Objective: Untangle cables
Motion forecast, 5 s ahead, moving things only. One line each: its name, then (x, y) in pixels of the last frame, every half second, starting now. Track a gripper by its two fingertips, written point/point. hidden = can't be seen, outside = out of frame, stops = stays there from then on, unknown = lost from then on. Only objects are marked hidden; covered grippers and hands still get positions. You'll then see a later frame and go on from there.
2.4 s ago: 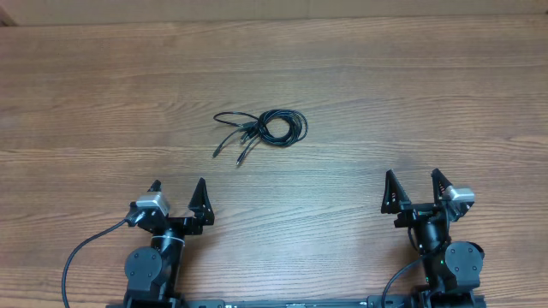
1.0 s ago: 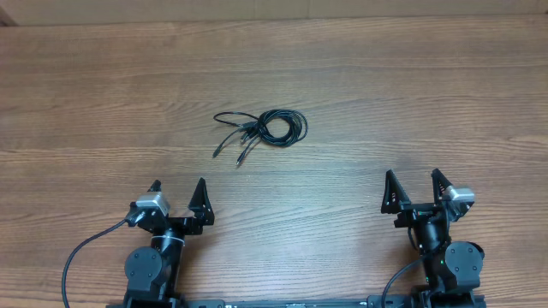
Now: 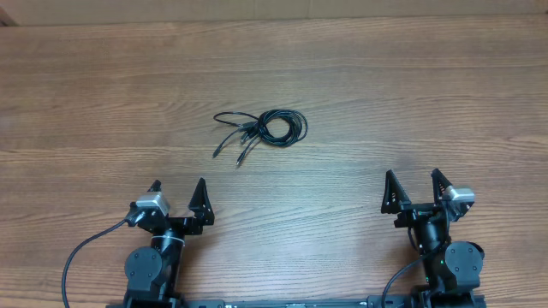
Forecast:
robot's left gripper: (161, 182)/(201, 179) (161, 182)/(201, 179) (161, 182)/(201, 179) (161, 182)/(201, 179) (161, 182)/(201, 180) (165, 184)/(206, 184) (148, 191)/(196, 191) (146, 171)/(197, 171) (178, 170)/(223, 164) (219, 171)/(219, 171) (231, 170)/(236, 168)

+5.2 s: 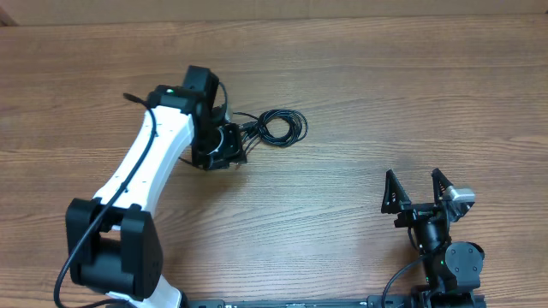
black cable bundle: (265, 132) (265, 132) (265, 132) (265, 132) (265, 132) (265, 132) (265, 132) (265, 132) (264, 132) (260, 135) (253, 148)
robot's left gripper: (232, 164)/(248, 159) (245, 166)/(276, 160) (244, 160)/(271, 155) (254, 161)/(263, 159) (253, 170)/(254, 170) (247, 173)/(258, 171) (244, 180)/(264, 176) (245, 175)/(268, 170) (247, 173)/(267, 168) (246, 173)/(261, 170) (227, 169)/(241, 164)
robot's right gripper: (393, 173)/(433, 172) (377, 182)/(412, 178) (391, 152)/(430, 156) (345, 134)/(365, 140) (319, 154)/(322, 156) (298, 130)/(313, 139) (291, 121)/(309, 132) (289, 131)/(307, 141) (293, 130)/(301, 135) (285, 139)/(285, 139) (276, 169)/(276, 169)

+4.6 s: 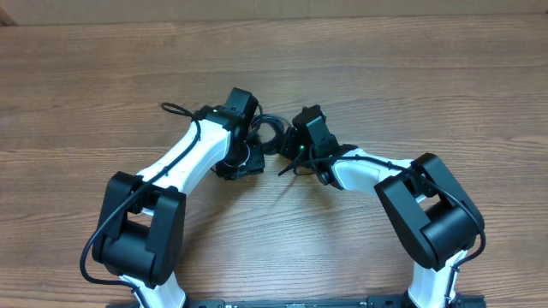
black cable bundle: (259, 136) (251, 151) (245, 163) (244, 163) (245, 163) (245, 163) (244, 162) (242, 159) (246, 164) (251, 172) (250, 174)
robot's left gripper: (243, 175)/(258, 171) (229, 166)/(238, 163) (226, 164)/(226, 164) (232, 156)/(233, 155) (222, 165)/(237, 160) (200, 164)/(233, 145) (210, 167)/(243, 149) (227, 156)/(227, 156) (241, 161)/(241, 161) (241, 170)/(244, 170) (241, 174)/(243, 174)
robot's right gripper: (280, 143)/(280, 143) (274, 170)/(274, 170) (262, 182)/(269, 185) (266, 166)/(281, 170) (283, 159)/(297, 164) (273, 165)/(291, 169) (270, 163)/(293, 168) (268, 163)/(295, 168) (279, 148)/(303, 156) (272, 148)/(288, 153) (274, 139)/(293, 145)

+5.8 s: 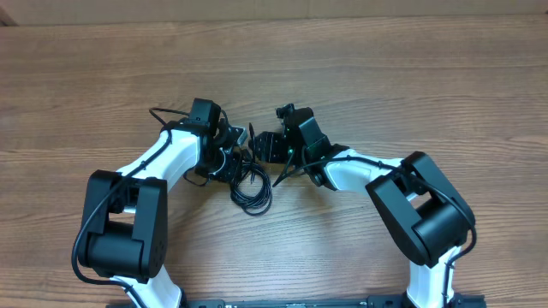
black cable bundle: (249, 177) (251, 177) (255, 173) (256, 171) (257, 170) (258, 170) (255, 169) (255, 169) (255, 168) (255, 165) (253, 170)
robot's right gripper: (252, 143)/(268, 145) (254, 131)/(268, 132) (282, 121)/(294, 124) (298, 112)/(308, 114) (311, 115)/(323, 116) (301, 101)/(332, 105) (310, 108)/(335, 119) (300, 126)/(311, 134) (295, 131)/(295, 131) (283, 132)/(283, 132) (278, 144)/(278, 144)

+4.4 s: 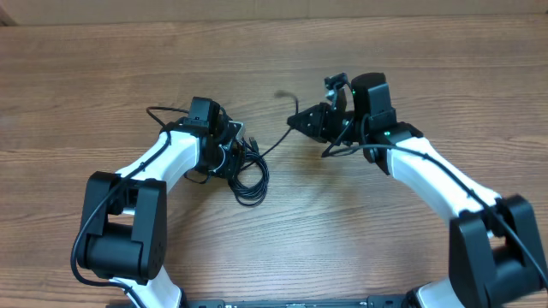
black cable bundle: (256, 163) (253, 173) (255, 164) (261, 164) (268, 164) (270, 167) (268, 164) (261, 153) (254, 141) (255, 140) (237, 137)
robot's left gripper: (236, 170)/(237, 170) (238, 172)/(238, 172) (240, 160)/(240, 160) (250, 163)/(250, 163) (258, 165)/(258, 165) (259, 165)/(259, 165) (259, 165)/(259, 165) (248, 153)/(248, 153) (248, 145)/(248, 145) (248, 145)/(248, 144) (232, 143)/(232, 143)
robot's right gripper: (289, 124)/(289, 124) (278, 144)/(278, 144) (274, 147)/(274, 147) (268, 137)/(268, 137) (284, 132)/(284, 132) (259, 143)/(259, 143) (255, 143)/(270, 143) (301, 131)/(316, 140) (298, 159)/(306, 167) (291, 160)/(298, 168) (258, 155)/(273, 167)

